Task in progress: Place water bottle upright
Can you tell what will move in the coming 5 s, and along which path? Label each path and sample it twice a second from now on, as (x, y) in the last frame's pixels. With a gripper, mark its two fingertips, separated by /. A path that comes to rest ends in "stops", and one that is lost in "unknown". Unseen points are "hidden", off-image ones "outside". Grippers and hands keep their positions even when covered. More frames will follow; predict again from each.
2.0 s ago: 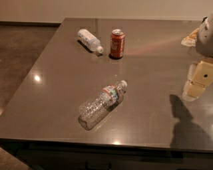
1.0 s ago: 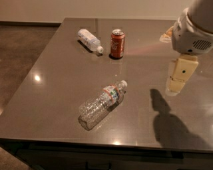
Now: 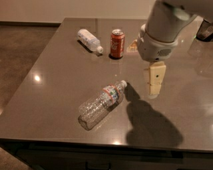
clear water bottle with red-edged label: (103, 100) (103, 100) (103, 100) (103, 100) (103, 100) (103, 100) (103, 100) (106, 91) (109, 82) (112, 72) (113, 68)
robot gripper: (127, 50)/(152, 97) (115, 61)/(148, 103) (105, 70)/(143, 109) (99, 76)/(139, 112) (94, 78)/(134, 113) (97, 83)/(126, 110) (101, 88)/(118, 107) (104, 79)/(119, 96) (108, 71)/(121, 86) (110, 61)/(123, 77) (110, 57)/(124, 73)

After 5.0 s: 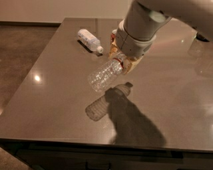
clear water bottle with red-edged label: (113, 68) (117, 67) (123, 65) (128, 63) (132, 60) (136, 57) (139, 54) (140, 53) (135, 52) (131, 51) (130, 47)
robot gripper: (110, 57)/(124, 73) (114, 56)/(127, 72) (120, 54)/(132, 70) (126, 52)/(137, 66) (129, 49)/(140, 63) (133, 46)/(142, 59) (135, 44)/(144, 54) (135, 44)/(144, 53) (130, 44)/(139, 51) (125, 43)/(135, 47) (124, 39)/(135, 43)

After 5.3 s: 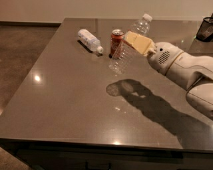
clear water bottle with red-edged label: (130, 44) (131, 43) (129, 42) (128, 41) (127, 39) (129, 39) (131, 44) (131, 51) (130, 57) (129, 61) (129, 64)
robot gripper: (124, 36)/(135, 39) (124, 37)/(136, 38) (122, 39)/(136, 35) (120, 38)/(136, 32) (119, 37)/(136, 31) (119, 39)/(138, 31) (121, 44)/(139, 35) (122, 52)/(139, 42) (121, 60)/(138, 48) (121, 63)/(137, 51) (121, 67)/(137, 55)

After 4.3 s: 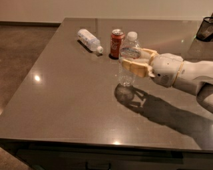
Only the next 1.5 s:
clear water bottle with red-edged label: (129, 59) (129, 63) (130, 66) (130, 68)
robot gripper: (120, 61)/(137, 50) (121, 65)/(137, 54) (122, 69)/(138, 57) (121, 71)/(138, 58)

